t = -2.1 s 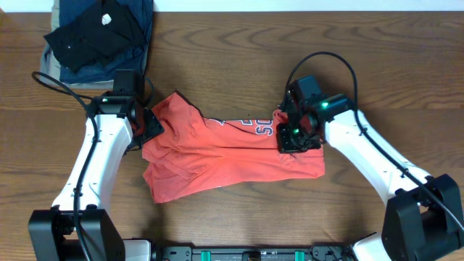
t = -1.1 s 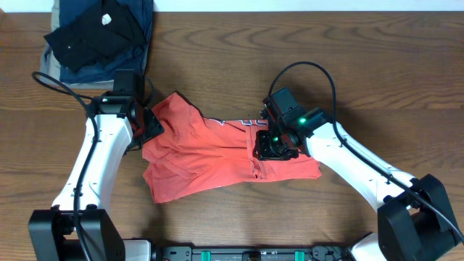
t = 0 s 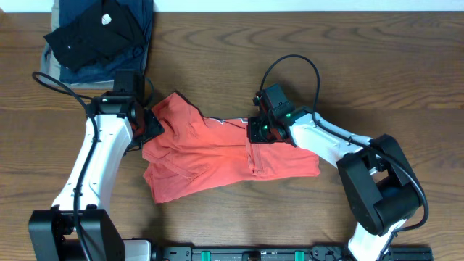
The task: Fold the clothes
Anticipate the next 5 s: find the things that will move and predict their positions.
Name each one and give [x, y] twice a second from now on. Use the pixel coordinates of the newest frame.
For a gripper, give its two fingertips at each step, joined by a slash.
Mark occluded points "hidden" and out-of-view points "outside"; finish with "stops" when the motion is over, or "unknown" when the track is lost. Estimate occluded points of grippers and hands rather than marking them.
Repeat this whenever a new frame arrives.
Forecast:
red T-shirt with lettering: [221, 149] [222, 149] [222, 149] [222, 149] [222, 149] [222, 149] [223, 149] [226, 149] [222, 150] [200, 145] [198, 142]
robot's left gripper: [125, 146]/[150, 131] [125, 146]/[150, 131] [125, 146]/[150, 131] [125, 146]/[151, 131] [122, 141]/[155, 125] [122, 145]/[148, 127] [140, 145]/[162, 128] [167, 153]/[186, 140] [180, 153]/[181, 152] [138, 133]/[139, 133] [173, 121]/[175, 121]
robot's right gripper: [249, 135]/[253, 135] [263, 117]/[277, 117] [284, 146]/[301, 146] [297, 161]/[314, 162] [303, 115]/[340, 120] [362, 112]/[397, 128] [363, 108]/[398, 124] stops

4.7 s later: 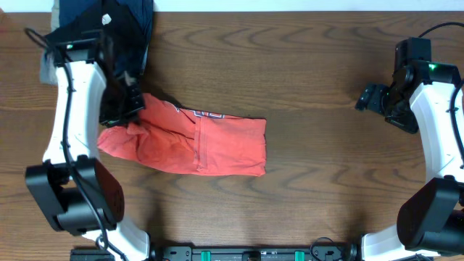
red T-shirt with lettering: [188, 140] [205, 144] [221, 147] [234, 149] [236, 146] stops
robot's left gripper: [138, 123]/[139, 123] [202, 124]/[203, 124] [228, 143]/[230, 143] [240, 143]/[247, 143] [254, 145]/[271, 147] [243, 149]/[263, 154] [172, 134]/[203, 131] [197, 144]/[219, 143] [219, 149]/[220, 149] [241, 151]/[241, 151] [255, 174]/[269, 177]

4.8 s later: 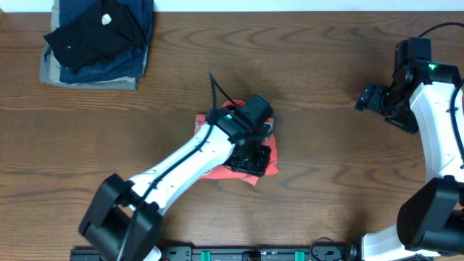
red T-shirt with lettering: [236, 144] [235, 149] [235, 152] [235, 152] [235, 152] [236, 152] stops
robot's left gripper: [256, 170]/[264, 172] [247, 165]/[278, 174] [208, 131]/[241, 130] [218, 136]/[248, 133] [232, 129]/[249, 127] [248, 128]/[252, 127] [256, 125]/[259, 124] [275, 133]/[279, 133] [284, 151]/[288, 151] [260, 119]/[282, 123] [239, 127]/[259, 124]

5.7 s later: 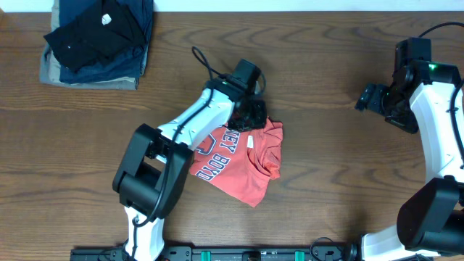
red T-shirt with lettering: [239, 153] [247, 156] [253, 157] [265, 162] stops
robot's left gripper: [258, 127]/[266, 126] [279, 134]/[281, 134] [279, 135]/[280, 135] [300, 151]/[304, 152] [303, 182]/[307, 184] [310, 198]/[317, 201] [296, 163]/[303, 165] [269, 163]/[276, 164] [293, 198]/[300, 201] [288, 197]/[292, 199] [211, 105]/[246, 110]

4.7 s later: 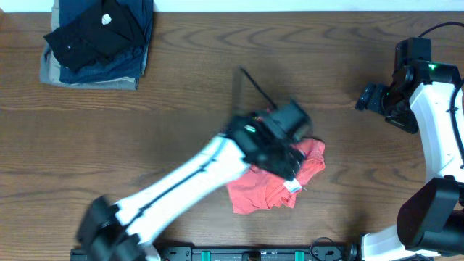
red T-shirt with lettering: [267, 162] [267, 162] [267, 162] [270, 166] [272, 167] [245, 135] [188, 67] [147, 30] [132, 30] [118, 30] [105, 30]
robot's left gripper: [273, 160]/[299, 173] [195, 98]/[225, 99] [221, 121]/[242, 120] [248, 137]/[266, 143] [254, 146]/[255, 147] [218, 109]/[218, 109] [167, 44]/[168, 44] [141, 5]/[142, 5] outside [73, 1]/[73, 1] [49, 37]/[55, 33]

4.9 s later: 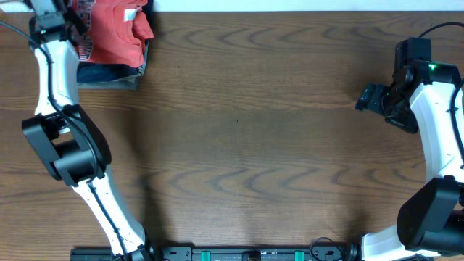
robot's left gripper: [55, 27]/[60, 24] [38, 33]/[41, 31] outside [102, 25]/[110, 21] [77, 34]/[108, 12] [120, 88]/[158, 74] [148, 162]/[189, 162] [142, 177]/[183, 177] [157, 153]/[194, 162] [136, 141]/[174, 146] [120, 138]/[160, 140]

